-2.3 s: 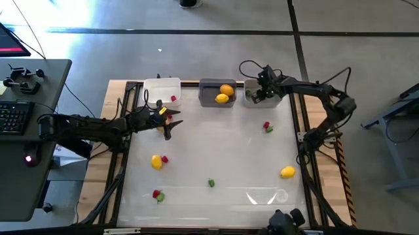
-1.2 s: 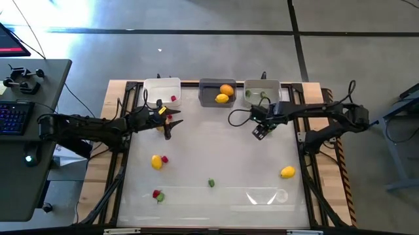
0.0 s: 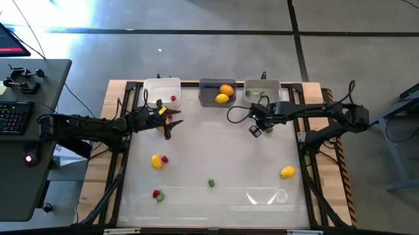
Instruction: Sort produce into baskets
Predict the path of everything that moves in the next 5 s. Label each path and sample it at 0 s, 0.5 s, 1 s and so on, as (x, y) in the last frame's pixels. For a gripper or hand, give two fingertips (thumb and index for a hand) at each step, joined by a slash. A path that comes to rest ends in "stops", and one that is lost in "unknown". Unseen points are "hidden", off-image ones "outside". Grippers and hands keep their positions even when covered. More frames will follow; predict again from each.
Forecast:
red strawberry: hidden hidden hidden hidden (231, 121) (221, 125) (216, 126) (215, 129) stops
robot's left gripper: (181, 112)/(183, 120) (181, 112)/(183, 120) (181, 113)/(183, 120) (183, 108)/(185, 116) (185, 115)/(187, 123) (194, 121)/(194, 129) (208, 124)/(208, 133) (212, 124)/(211, 133) (213, 126)/(213, 135) stops
robot's right gripper: (260, 124)/(261, 123) (261, 126)/(268, 124) (264, 123)/(266, 123) (254, 118)/(254, 118) (231, 123)/(231, 123) (222, 126)/(222, 126) (218, 128)/(218, 128) (217, 131)/(217, 131) (215, 133)/(215, 133) stops

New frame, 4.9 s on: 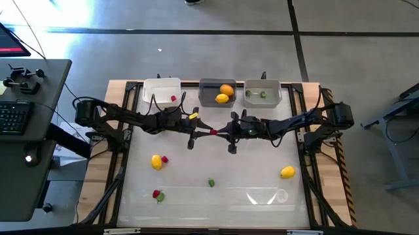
red strawberry: (213, 132) (211, 125) (189, 100) (172, 89) hidden hidden hidden (165, 101) stops
robot's left gripper: (213, 130)/(213, 133) (211, 123)/(211, 126) (188, 95)/(190, 97) (164, 88)/(166, 89) (162, 90)/(167, 93) (166, 88)/(172, 94) (173, 107)/(177, 115) (166, 112)/(172, 120) (153, 115)/(160, 123) (156, 119)/(163, 129) (156, 121)/(162, 130)
robot's right gripper: (216, 134)/(216, 132) (217, 137)/(218, 129) (219, 136)/(220, 128) stops

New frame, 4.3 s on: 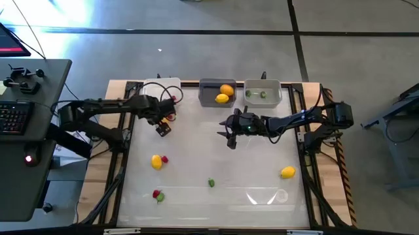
orange mango: (162, 125) hidden hidden (175, 119) (195, 102) (211, 89) stops
hand on the left: outside outside outside outside outside (185, 226)/(189, 211) (186, 217)/(190, 202) (187, 216)/(189, 200) (183, 219)/(187, 205) (177, 225)/(185, 213) outside
robot's left gripper: (155, 118)/(162, 127) (156, 121)/(162, 130) (158, 123)/(161, 130) (171, 114)/(172, 122) (194, 90)/(194, 98) (208, 85)/(205, 92) (206, 83)/(204, 90) (206, 81)/(204, 90) (205, 80)/(202, 89) (210, 80)/(210, 83) (203, 89)/(203, 89)

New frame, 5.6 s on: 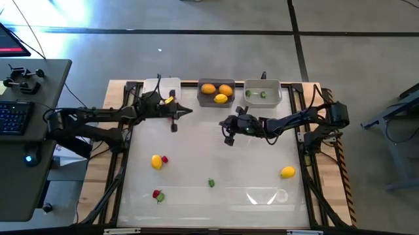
red strawberry: (156, 194) (156, 194) (156, 194) (156, 194) (156, 194) (156, 194) hidden hidden hidden hidden (175, 152)
robot's left gripper: (192, 111)/(193, 111) (192, 131)/(192, 131) (187, 160)/(187, 160) (159, 181)/(158, 186) (154, 186)/(151, 196) (157, 189)/(153, 200) (160, 186)/(157, 196) (158, 186)/(156, 194) (159, 186)/(158, 189) (163, 182)/(163, 182) (173, 133)/(173, 133)
robot's right gripper: (219, 124)/(220, 123) (217, 133)/(218, 133) (217, 140)/(218, 140) (218, 142)/(218, 141) (218, 144)/(218, 143) (219, 144)/(219, 144) (219, 142)/(219, 141) (219, 138)/(219, 137) stops

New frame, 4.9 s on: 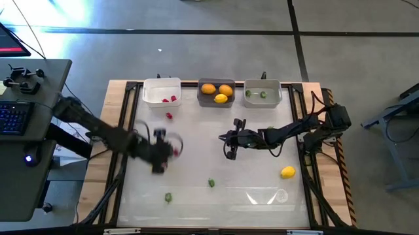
red strawberry: (175, 152) hidden hidden hidden hidden hidden (160, 97) stops
small green pepper: (211, 183) (211, 183) (211, 183) (211, 183) (211, 183) (211, 183) (211, 183) (211, 183) (211, 182) (208, 175) (201, 165)
robot's left gripper: (173, 150)/(173, 150) (161, 94)/(161, 94) (158, 89)/(158, 89) (161, 93)/(162, 94) (174, 90)/(177, 95) (182, 111)/(184, 117) (182, 120)/(183, 126) (182, 119)/(183, 125) (182, 119)/(183, 125) (182, 117)/(183, 123) (181, 113)/(182, 119)
robot's right gripper: (219, 137)/(219, 137) (220, 138)/(220, 137) (220, 138)/(220, 137) (220, 138)/(220, 137) (220, 138)/(221, 137) (219, 139)/(219, 139) (217, 153)/(217, 151) (210, 178)/(212, 168) (209, 186)/(212, 176) (211, 179)/(213, 174) (209, 164)/(209, 164)

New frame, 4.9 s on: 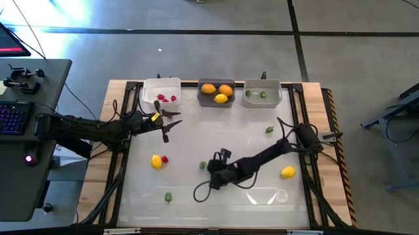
small green pepper: (202, 166) (197, 160) (197, 160) (199, 156) (200, 153) hidden hidden hidden hidden (263, 100) (263, 100)
robot's right gripper: (210, 166)/(210, 165) (206, 163)/(207, 157) (198, 163)/(197, 154) (197, 163)/(195, 157) (202, 144)/(202, 142) (243, 94)/(244, 92) (257, 96)/(259, 95) (254, 98)/(261, 92) (263, 133)/(267, 122) (282, 174)/(285, 161) (285, 180)/(286, 167)

